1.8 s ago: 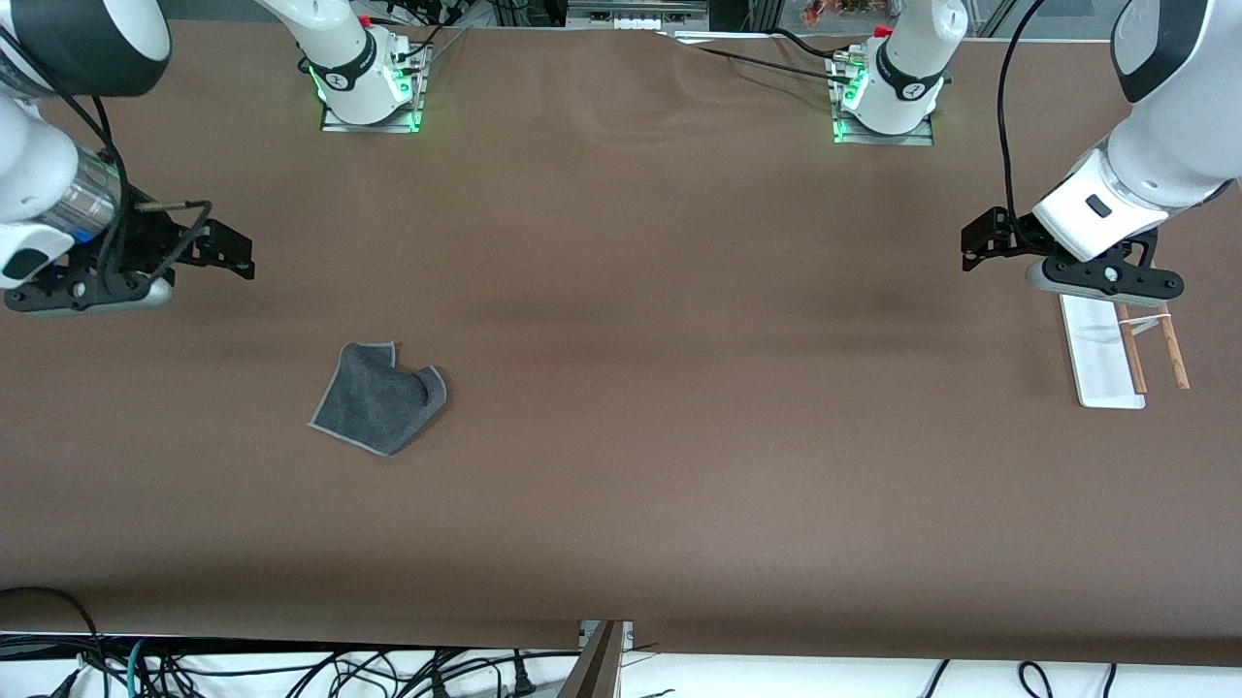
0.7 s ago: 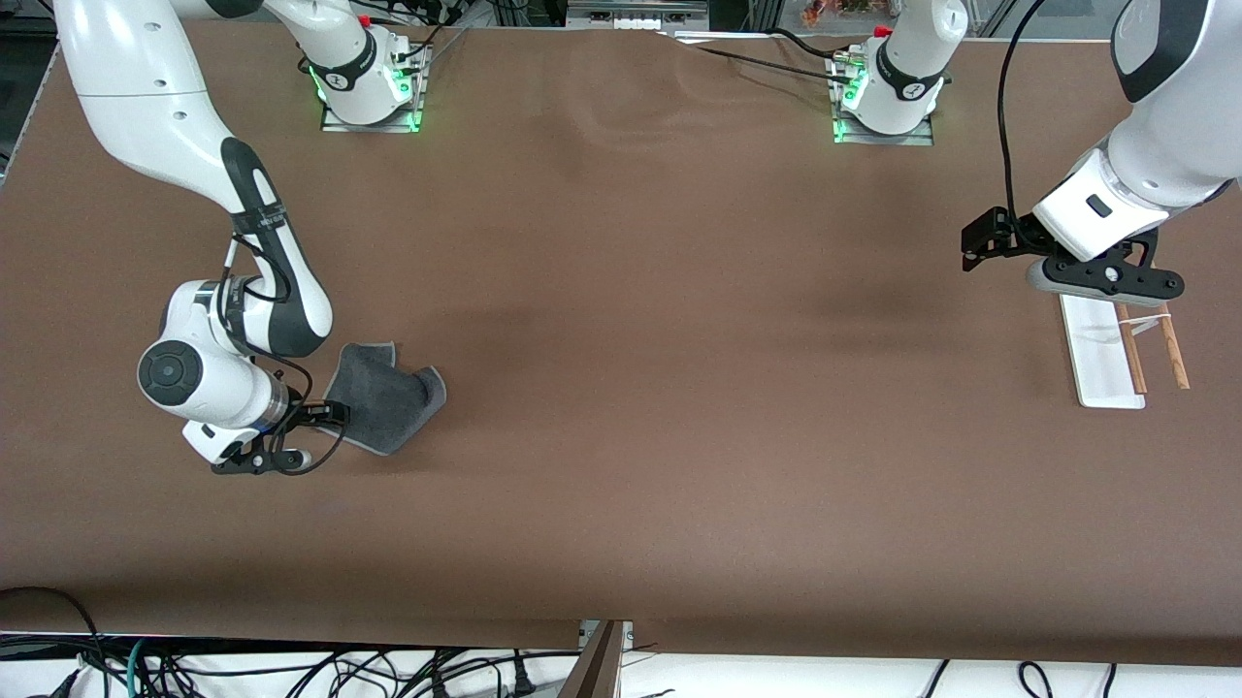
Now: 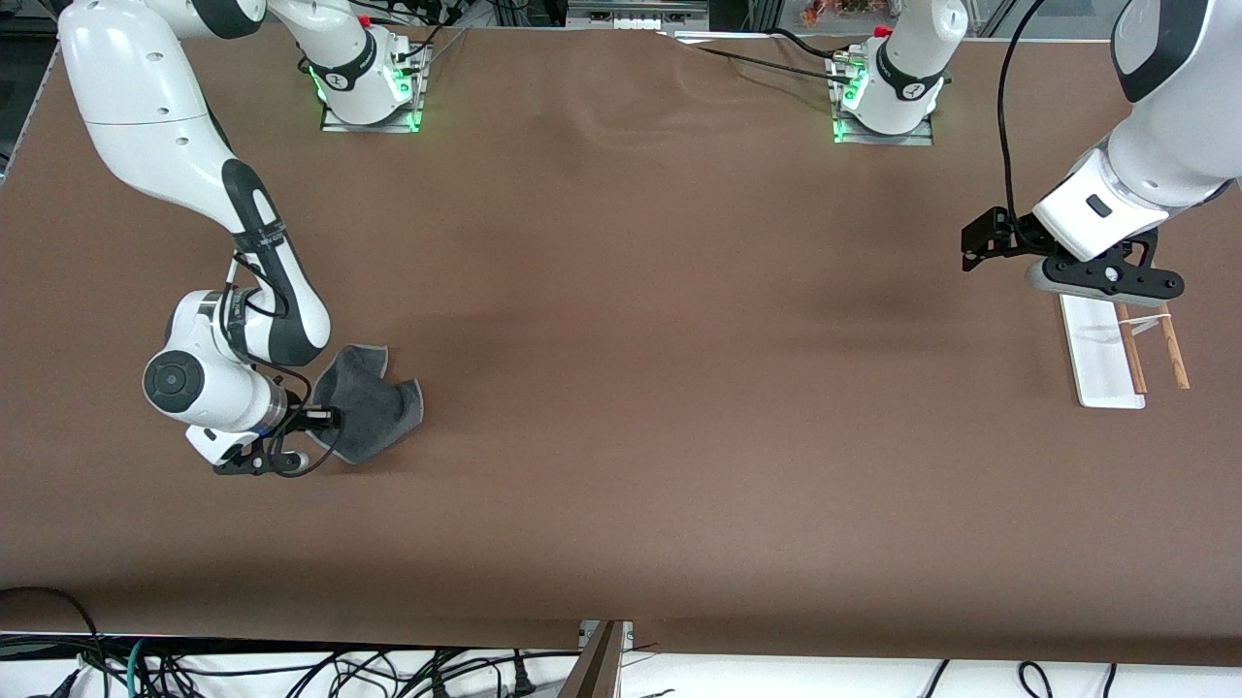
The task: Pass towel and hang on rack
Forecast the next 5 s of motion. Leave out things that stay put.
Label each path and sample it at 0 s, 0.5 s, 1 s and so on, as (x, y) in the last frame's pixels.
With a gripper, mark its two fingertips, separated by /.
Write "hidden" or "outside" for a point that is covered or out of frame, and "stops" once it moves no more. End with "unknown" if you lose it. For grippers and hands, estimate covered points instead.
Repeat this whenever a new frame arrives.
gray towel: (365, 405) (362, 405) (408, 393) (481, 375) (601, 344) (676, 322) (712, 312) stops
robot's left gripper: (970, 263)/(1044, 274) (970, 263)/(1044, 274) (970, 263)/(1044, 274) (970, 263)/(1044, 274) (909, 266)/(974, 284) (817, 258)/(856, 297) (765, 279)/(778, 331) (749, 304)/(751, 361) (738, 320)/(736, 385) (717, 330)/(715, 366) (716, 348)/(716, 350)
robot's right gripper: (307, 426)/(324, 425) (320, 422)/(320, 422) (350, 398)/(350, 398) (470, 351)/(470, 351) (592, 320)/(592, 320) (678, 297)/(678, 297) (714, 284)/(714, 284) stops

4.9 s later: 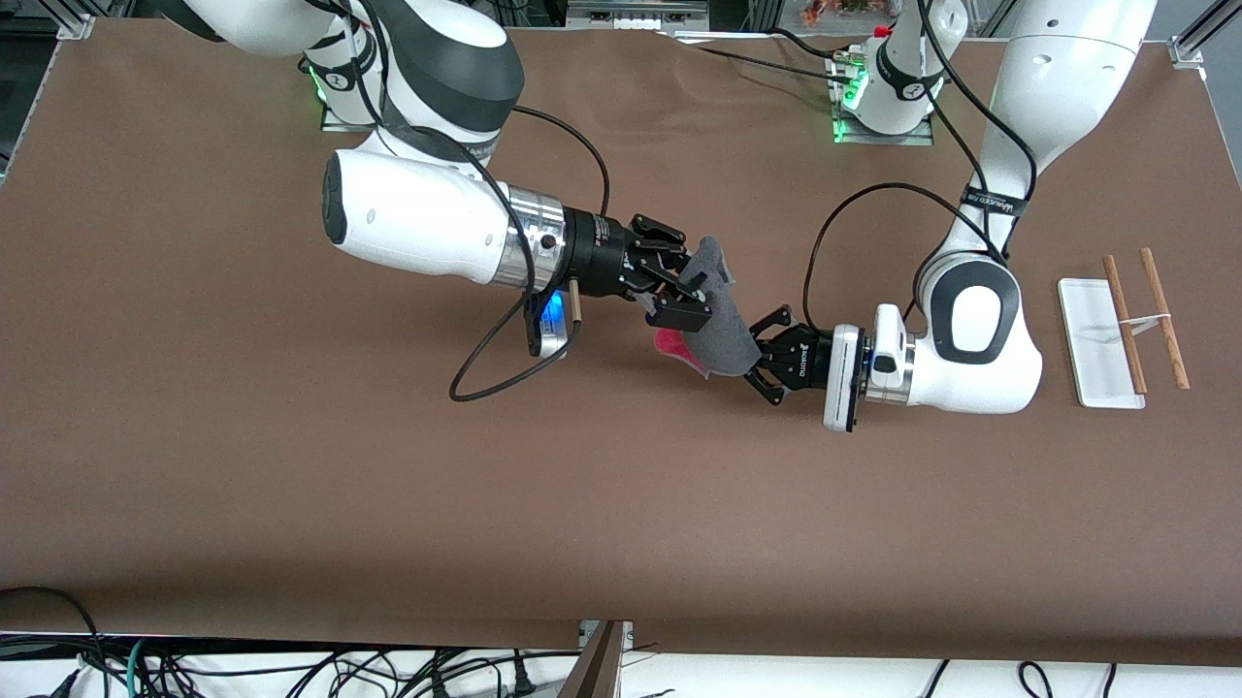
gray towel: (712, 318) (726, 338) (740, 358) (794, 365) (920, 350) (1046, 335) (1135, 326) stops
robot's left gripper: (716, 348)/(716, 350) (718, 345)/(718, 346) (723, 349)/(723, 350) (777, 356)/(777, 357) (934, 335)/(934, 336) (1091, 299)/(1091, 300) (1203, 291)/(1204, 292) (1234, 298)/(1235, 298) (1220, 302)/(1220, 303) (1211, 305)/(1215, 311) (1213, 292)/(1238, 327)
robot's right gripper: (719, 284)/(719, 284) (717, 283)/(719, 291) (637, 303)/(647, 362) (532, 312)/(550, 376) (394, 310)/(435, 344) (276, 296)/(337, 308) (178, 269)/(251, 272) (178, 242)/(251, 246) (179, 244)/(253, 247) (168, 251)/(242, 255) (168, 251)/(243, 254)

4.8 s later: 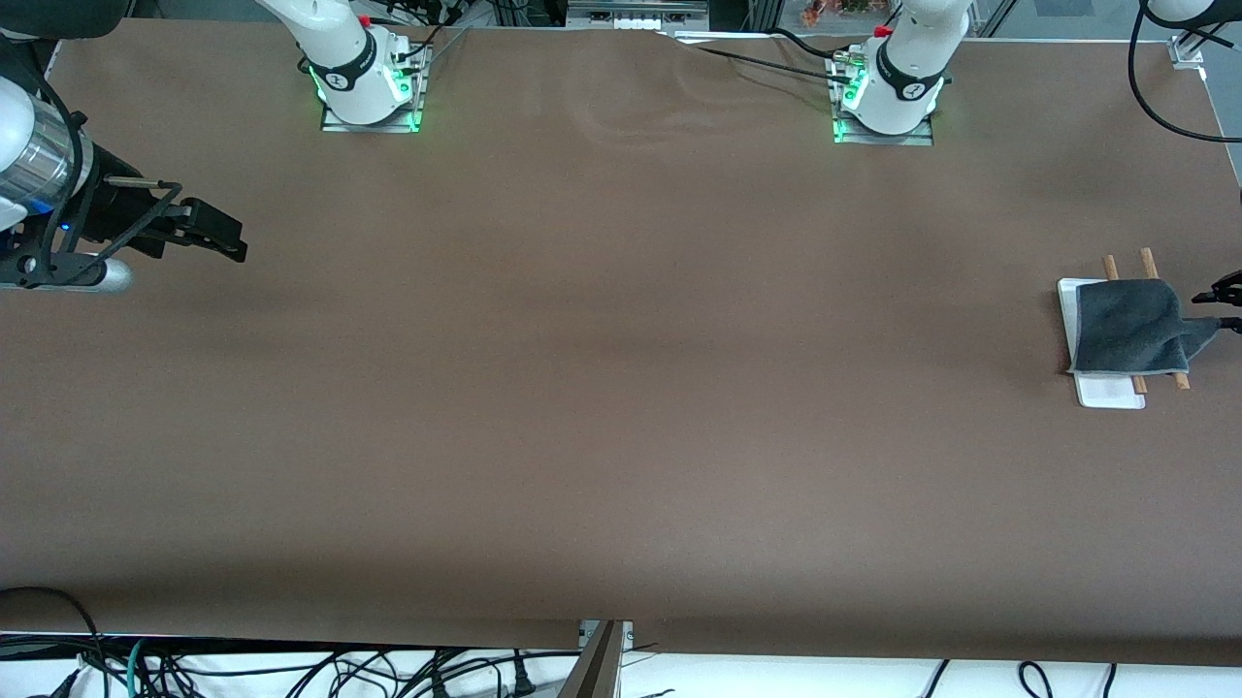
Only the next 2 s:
robot's left gripper: (1207, 296)/(1222, 319) outside outside (1157, 300)/(1220, 339) (1023, 293)/(1095, 307)

